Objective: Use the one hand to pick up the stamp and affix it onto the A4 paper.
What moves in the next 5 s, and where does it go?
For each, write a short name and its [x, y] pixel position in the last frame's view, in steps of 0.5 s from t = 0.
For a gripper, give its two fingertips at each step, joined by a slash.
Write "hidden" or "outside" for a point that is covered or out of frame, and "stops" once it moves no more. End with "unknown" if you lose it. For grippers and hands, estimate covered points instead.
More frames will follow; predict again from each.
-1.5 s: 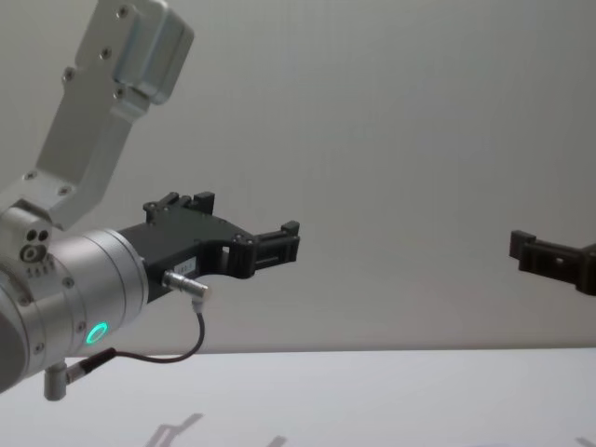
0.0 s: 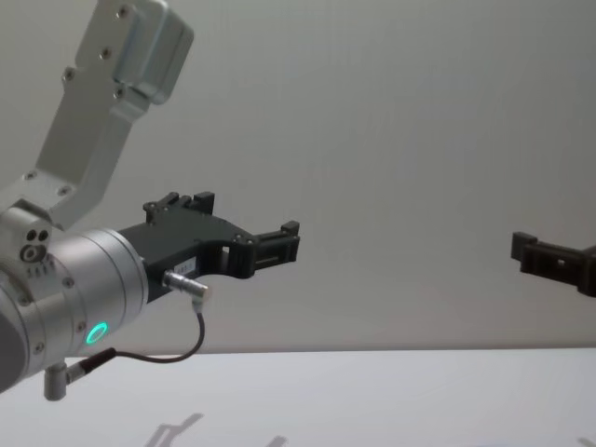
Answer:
wooden stamp: hidden hidden hidden hidden hidden hidden hidden [594, 435] [573, 415] [493, 401] [426, 438]
right gripper: [520, 247]/[594, 221] [548, 258]/[594, 232] outside outside outside outside outside outside [561, 406]/[579, 392] [473, 389]/[495, 372] [411, 431]/[428, 413]

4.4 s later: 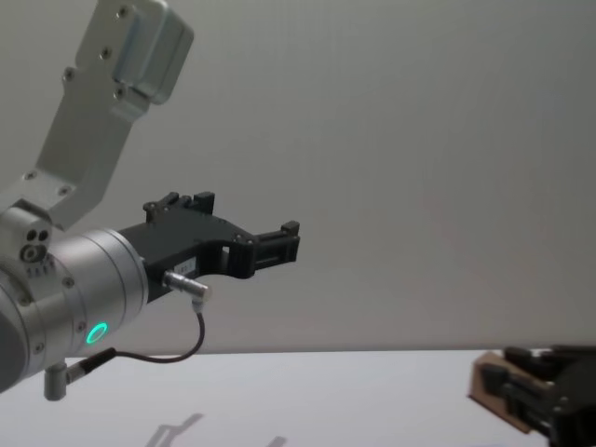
wooden stamp: [509, 392] [426, 438] hidden hidden hidden [425, 363] [502, 391] [568, 417] [589, 435] hidden hidden
white paper with printed grid: [489, 445] hidden hidden hidden hidden [438, 443] stops
right gripper: [489, 378]/[512, 362] [411, 431]/[428, 413] outside outside outside [409, 359]/[432, 343] [483, 387]/[506, 371] [542, 410]/[565, 393] outside outside outside

